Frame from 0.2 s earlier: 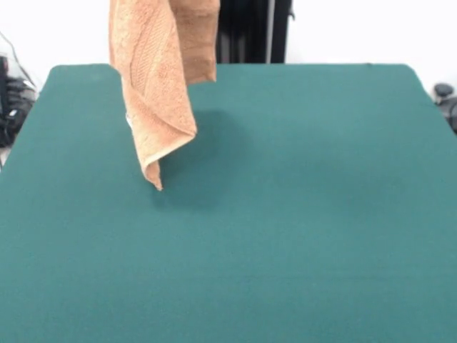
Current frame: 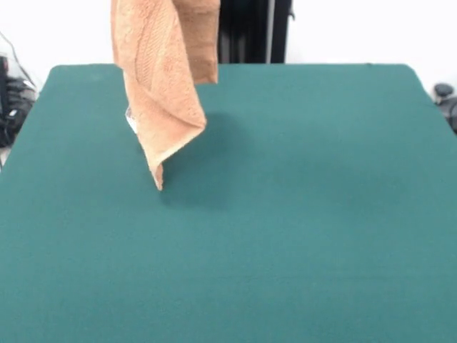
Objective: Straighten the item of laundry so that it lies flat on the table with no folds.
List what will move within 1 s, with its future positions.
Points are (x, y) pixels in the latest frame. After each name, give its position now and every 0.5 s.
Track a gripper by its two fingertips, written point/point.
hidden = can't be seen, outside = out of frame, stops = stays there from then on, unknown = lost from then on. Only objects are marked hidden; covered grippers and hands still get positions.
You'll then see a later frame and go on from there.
orange towel: (164, 63) (160, 74) (151, 84)
gripper: outside outside (105, 30)/(105, 30)

